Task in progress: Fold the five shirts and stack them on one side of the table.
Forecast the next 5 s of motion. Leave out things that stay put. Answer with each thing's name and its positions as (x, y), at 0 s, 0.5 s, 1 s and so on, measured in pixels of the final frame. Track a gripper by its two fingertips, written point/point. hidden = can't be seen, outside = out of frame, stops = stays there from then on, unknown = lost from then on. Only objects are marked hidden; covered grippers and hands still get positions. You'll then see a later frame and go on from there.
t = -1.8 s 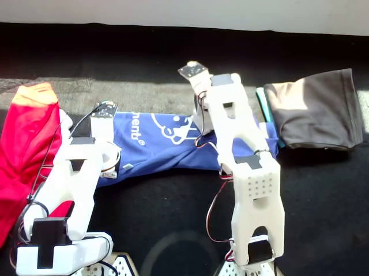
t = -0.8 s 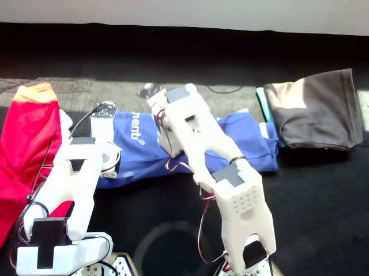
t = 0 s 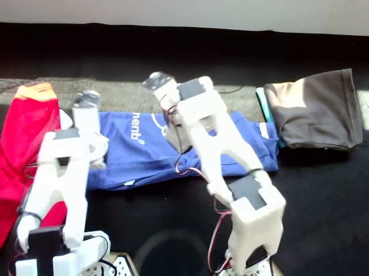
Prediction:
blue shirt with white print: (180, 148) (180, 148) (180, 148) (175, 147) (164, 146) (175, 145) (200, 144) (209, 143) (212, 148) stops
left gripper: (104, 163)/(94, 164) (107, 159)/(91, 160) (107, 158)/(89, 159) (101, 154)/(85, 154) (84, 142)/(76, 143) (128, 141)/(123, 140) (213, 147)/(208, 145) (246, 153)/(241, 150) (228, 139)/(221, 136) (228, 142)/(219, 139) (234, 131)/(225, 127)
right gripper: (185, 154)/(192, 151) (216, 142)/(223, 139) (234, 154)/(242, 151) (252, 171)/(259, 168) (268, 198)/(276, 198) (275, 215)/(283, 216) (276, 225)/(284, 226) stops

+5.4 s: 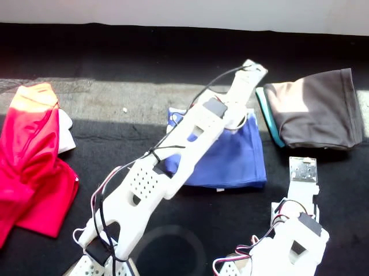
blue shirt with white print: (214, 148) (212, 147) (210, 147) (209, 147) (209, 146) (207, 145) (206, 144) (245, 108) (296, 98) (310, 107) (319, 103)
left gripper: (236, 122)/(229, 119) (206, 124)/(199, 121) (181, 122)/(174, 119) (173, 105)/(165, 103) (152, 97)/(144, 95) (149, 96)/(141, 95) (138, 94)/(130, 94) (128, 94)/(120, 93) stops
right gripper: (276, 227)/(284, 228) (278, 210)/(288, 211) (273, 191)/(285, 191) (241, 167)/(260, 167) (234, 148)/(256, 148) (223, 142)/(243, 142) (225, 138)/(234, 137) (253, 106)/(259, 106) (299, 102)/(306, 101) (334, 109)/(341, 108) (337, 107)/(344, 106)

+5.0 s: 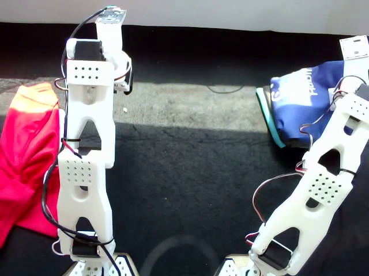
left gripper: (128, 94)/(120, 93) (128, 94)/(120, 93) (126, 94)/(118, 93) (122, 94)/(114, 94) (118, 95)/(109, 94) (83, 108)/(74, 109) (61, 128)/(52, 131) (64, 136)/(56, 138) (32, 142)/(23, 145) (20, 172)/(9, 179) (17, 200)/(6, 208)
right gripper: (337, 107)/(344, 106) (337, 100)/(349, 102) (335, 92)/(348, 95) (336, 90)/(350, 94) (338, 88)/(351, 93) (332, 100)/(343, 105) (341, 103)/(352, 108) (358, 82)/(366, 89) (325, 74)/(336, 81) (287, 109)/(298, 112) (256, 148)/(268, 149)

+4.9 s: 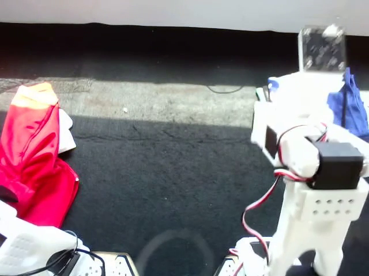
red shirt: (31, 168) (32, 168) (56, 150) (102, 145) (150, 155) (152, 156) (152, 156) (152, 154) (156, 149) (174, 141) (194, 138)
left gripper: (17, 201)/(3, 210) (20, 195)/(14, 200) (74, 160)/(68, 161) (139, 146)/(132, 144) (154, 149)/(145, 148) (73, 142)/(60, 146) (40, 155)/(27, 162) (34, 158)/(22, 164) (39, 156)/(27, 162) (72, 150)/(58, 154) (109, 142)/(93, 142)
right gripper: (258, 144)/(269, 145) (251, 166)/(262, 167) (246, 169)/(258, 170) (250, 170)/(261, 171) (244, 173)/(256, 173) (197, 202)/(209, 194) (177, 227)/(188, 211) (184, 206)/(192, 196) (201, 169)/(207, 165) (245, 115)/(252, 114) (278, 113)/(285, 113)

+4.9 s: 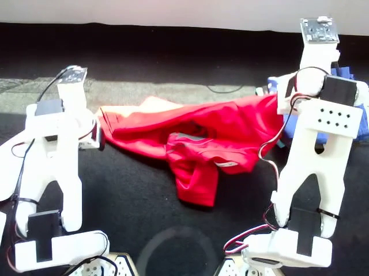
red shirt: (195, 137) (190, 140) (180, 146) (177, 150) (177, 147) (182, 118) (179, 112) (169, 130) (160, 151) (159, 156) (157, 156)
left gripper: (102, 150)/(86, 150) (138, 112)/(121, 111) (156, 104)/(141, 102) (159, 107)/(152, 105) (153, 95)/(147, 93) (126, 74)/(120, 74) (104, 79)/(97, 79) (91, 112)/(84, 113) (88, 158)/(81, 157) (90, 181)/(84, 180) (89, 180)/(84, 178)
right gripper: (281, 110)/(288, 111) (269, 123)/(276, 122) (260, 154)/(267, 153) (256, 179)/(263, 177) (256, 175)/(263, 173) (270, 108)/(277, 106) (266, 84)/(273, 81) (239, 114)/(246, 110) (215, 172)/(223, 167) (215, 206)/(227, 199) (212, 190)/(228, 184)

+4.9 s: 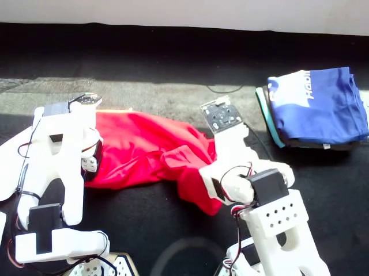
red shirt: (157, 156) (157, 155) (157, 155) (166, 152) (160, 155) (163, 155) (162, 158) (165, 159) (166, 160) (162, 157) (144, 160)
left gripper: (89, 180)/(84, 179) (89, 178)/(84, 177) (89, 177)/(84, 175) (89, 177)/(84, 175) (89, 176)/(83, 175) (89, 173)/(83, 172) (89, 173)/(83, 172) (89, 173)/(83, 172) (89, 173)/(83, 172) (79, 175)/(73, 175) (50, 178)/(45, 180)
right gripper: (215, 197)/(230, 190) (201, 164)/(217, 159) (205, 155)/(213, 152) (231, 130)/(238, 128) (210, 162)/(217, 158) (235, 165)/(244, 161) (239, 194)/(248, 190) (256, 201)/(266, 195) (262, 208)/(269, 204) (250, 177)/(257, 175) (217, 163)/(224, 161)

